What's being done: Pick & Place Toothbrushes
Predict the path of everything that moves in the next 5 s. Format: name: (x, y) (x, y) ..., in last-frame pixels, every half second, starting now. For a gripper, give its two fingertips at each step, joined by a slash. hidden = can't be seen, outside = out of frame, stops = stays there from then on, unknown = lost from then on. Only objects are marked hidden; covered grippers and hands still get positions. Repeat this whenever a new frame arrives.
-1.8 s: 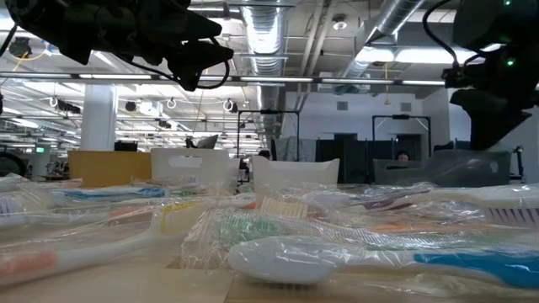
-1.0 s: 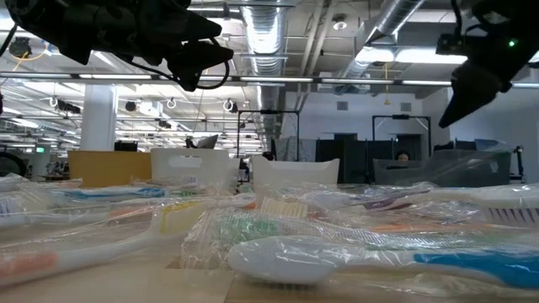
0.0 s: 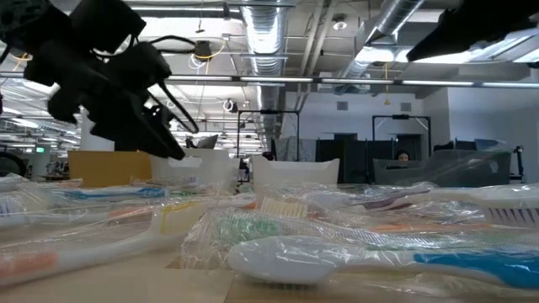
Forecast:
wrapped purple and white toothbrush: (173, 185) (173, 185) (173, 185) (173, 185) (173, 185) (168, 173) (162, 162) (164, 137) (188, 78) (202, 93) (216, 111)
robot's left gripper: (183, 158)/(171, 157) (192, 152)/(185, 155) (199, 170)/(194, 179) (204, 172)/(198, 181) (201, 178)/(195, 186) (194, 195)/(193, 197) (193, 186)/(193, 186) (205, 113)/(205, 113) (228, 35)/(228, 35) (229, 46)/(229, 46) (243, 86)/(243, 86)
robot's right gripper: (415, 51)/(408, 57) (404, 60)/(400, 64) (401, 59)/(398, 64) (401, 59)/(398, 64) (401, 59)/(398, 63) (401, 58)/(398, 63) (401, 59)/(398, 63) (401, 59)/(398, 63) (401, 63)/(398, 66) (388, 86)/(386, 86) (389, 83)/(385, 83)

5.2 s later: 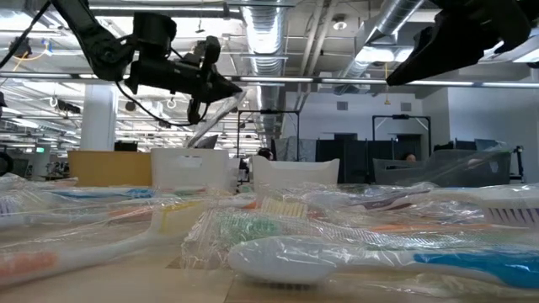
wrapped purple and white toothbrush: (216, 120) (208, 135) (200, 146) (198, 149) (195, 152) hidden hidden hidden hidden hidden hidden
robot's left gripper: (241, 92)/(241, 92) (234, 113)/(234, 113) (229, 126)/(230, 126) (228, 127)/(229, 127) (225, 131)/(230, 126) (230, 107)/(236, 97) (250, 56)/(251, 41) (213, 7)/outside (201, 124)/(179, 119) (192, 172)/(181, 165) (208, 165)/(192, 167)
robot's right gripper: (395, 80)/(389, 81) (394, 75)/(388, 76) (393, 75)/(387, 77) (393, 75)/(387, 76) (393, 75)/(387, 76) (413, 65)/(402, 66) outside (452, 28)/(417, 33) (433, 34)/(404, 38) stops

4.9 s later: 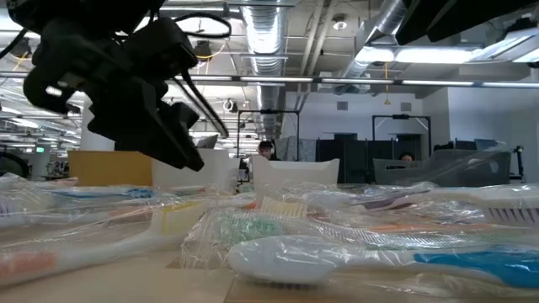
wrapped orange and white toothbrush: (274, 203) (274, 203) (274, 203) (277, 200) (293, 165) (292, 89) (259, 58) (211, 87) (164, 108) (144, 104) (146, 104)
wrapped maroon and white toothbrush: (425, 200) (425, 200) (425, 200) (424, 196) (416, 195) (408, 198) (410, 201) stops
wrapped orange and white toothbrush: (105, 215) (105, 215) (105, 215) (105, 215) (115, 200) (111, 208) (105, 218) stops
robot's left gripper: (201, 167)/(187, 165) (217, 177)/(202, 181) (226, 195)/(211, 200) (227, 215)/(215, 220) (224, 191)/(222, 191) (219, 95)/(219, 96) (207, 63)/(207, 63) (164, 90)/(164, 90) (110, 88)/(110, 89) (102, 82)/(102, 82) (110, 85)/(110, 85)
robot's right gripper: (434, 33)/(404, 38) (434, 33)/(404, 38) (433, 32)/(403, 37) (433, 32)/(403, 37) (434, 32)/(404, 37) (434, 35)/(405, 39) (434, 35)/(404, 39) (419, 55)/(394, 57) (409, 57)/(387, 60) (409, 57)/(388, 61) (419, 56)/(395, 60)

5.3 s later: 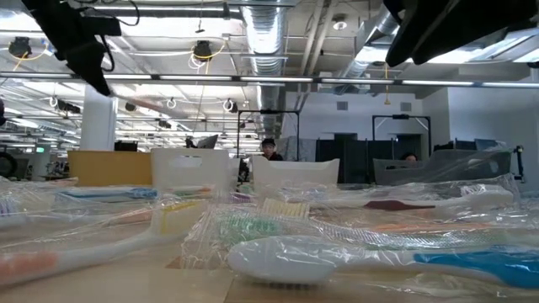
wrapped orange and white toothbrush: (149, 107) (148, 121) (149, 131) (145, 142) (143, 151) (141, 157) (141, 157) hidden hidden hidden hidden
robot's left gripper: (106, 95)/(107, 95) (109, 103)/(110, 104) (108, 117)/(108, 117) (104, 127)/(104, 127) (105, 129)/(105, 129) (103, 138)/(104, 138) (103, 138)/(105, 138) (101, 138)/(106, 139) (110, 131)/(116, 130) (173, 69)/(172, 53) outside
robot's right gripper: (412, 60)/(389, 62) (420, 56)/(396, 59) (422, 55)/(397, 59) (423, 54)/(398, 59) (423, 55)/(398, 59) (423, 55)/(398, 59) (423, 55)/(398, 59) (423, 55)/(398, 59) (417, 57)/(394, 61) (399, 60)/(379, 63) (401, 60)/(381, 64)

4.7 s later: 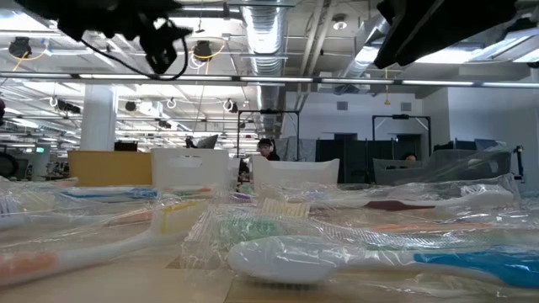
wrapped blue and white toothbrush: (87, 194) (87, 194) (87, 194) (87, 194) (87, 194) (77, 194) (76, 192) (86, 169) (96, 145) (143, 104) (198, 59)
robot's left gripper: (191, 28)/(181, 6) (191, 21)/outside (201, 70)/(187, 65) (167, 150)/(143, 152) (157, 176)/(135, 182) (150, 189)/(132, 195) (142, 198)/(127, 204) (138, 205)/(130, 208) (163, 145)/(161, 145) outside outside
robot's right gripper: (400, 60)/(380, 63) (401, 60)/(381, 64) (401, 60)/(381, 64) (403, 63)/(383, 67) (403, 64)/(383, 67) (403, 64)/(383, 67) (403, 64)/(383, 67) (402, 64)/(383, 68) (401, 64)/(382, 68) (379, 28)/(362, 38) (322, 16)/(316, 27)

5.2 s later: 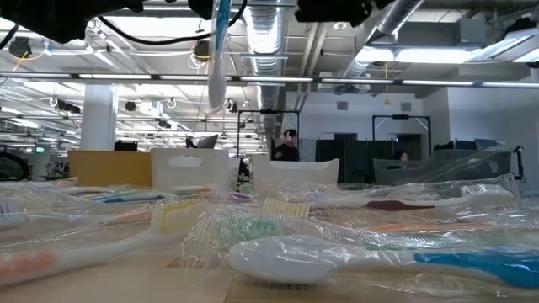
wrapped blue and white toothbrush: (220, 40) (245, 34) (268, 29) (278, 28) (288, 38) (317, 57) (338, 70) (313, 75) (298, 109) (291, 145) (290, 149)
robot's left gripper: outside outside outside outside outside outside (274, 32)/(265, 13) (258, 67)/(250, 54) (258, 75)/(252, 64) (255, 87)/(247, 78) (255, 87)/(248, 78)
robot's right gripper: (299, 3)/(296, 14) outside outside outside outside (301, 4)/(300, 5) (328, 54)/(328, 54) (303, 57)/(303, 57) (276, 116)/(276, 116) (282, 140)/(282, 140) (283, 155)/(284, 154)

